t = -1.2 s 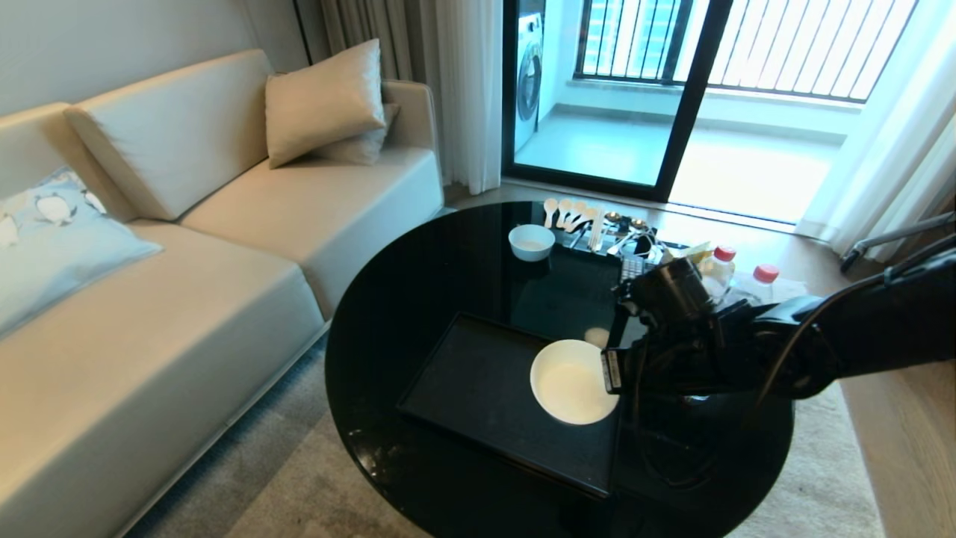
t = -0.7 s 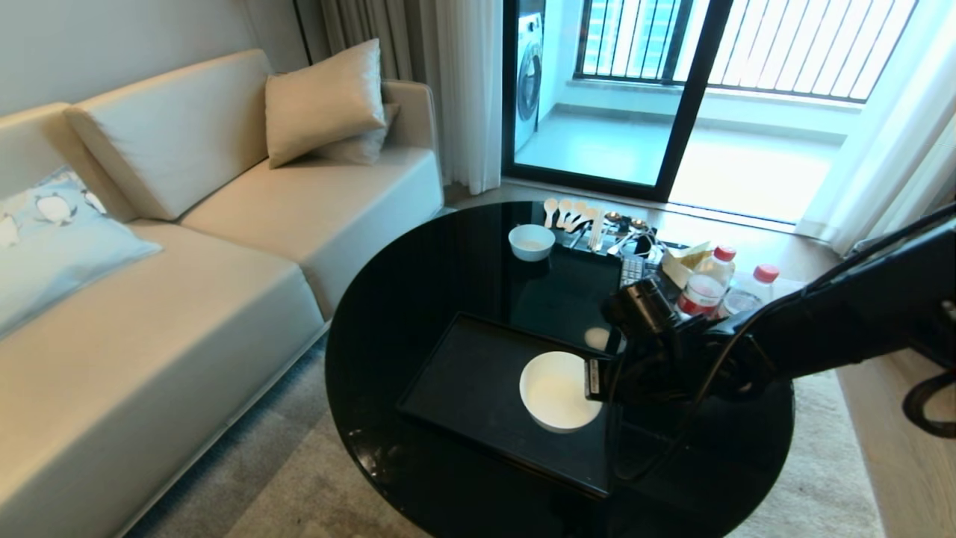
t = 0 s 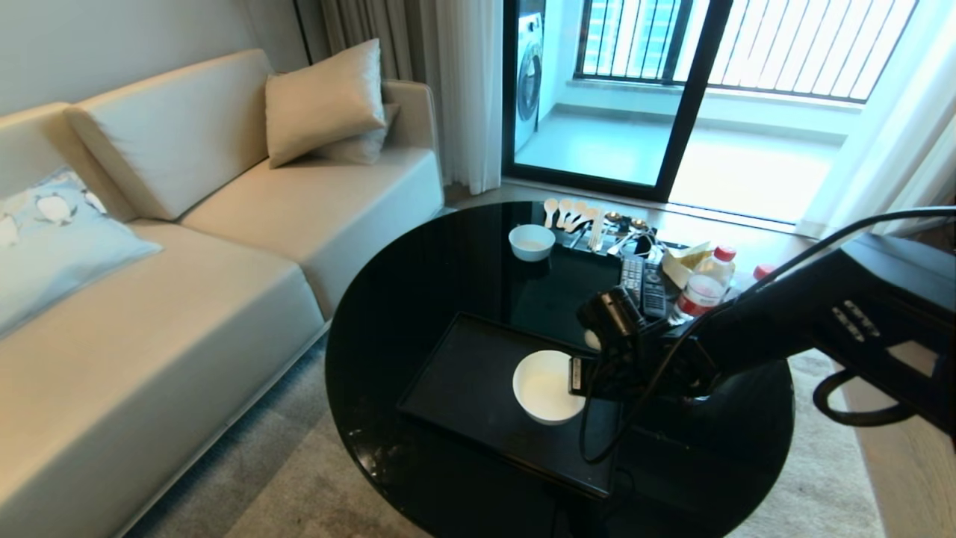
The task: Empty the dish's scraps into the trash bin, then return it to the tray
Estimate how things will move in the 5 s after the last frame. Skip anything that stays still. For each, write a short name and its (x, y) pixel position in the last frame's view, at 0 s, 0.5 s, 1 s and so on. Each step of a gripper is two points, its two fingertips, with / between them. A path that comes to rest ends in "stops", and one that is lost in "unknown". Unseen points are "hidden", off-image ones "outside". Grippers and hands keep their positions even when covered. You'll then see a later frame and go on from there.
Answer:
white bowl: (551, 387) (563, 389) (571, 389) stops
robot's right gripper: (587, 384)/(588, 384) (599, 385)/(600, 385) (598, 388)/(609, 389) (584, 371)/(624, 377) (592, 327)/(645, 331) (656, 290)/(662, 290) (751, 279)/(752, 278) (913, 325)/(916, 325) outside outside outside

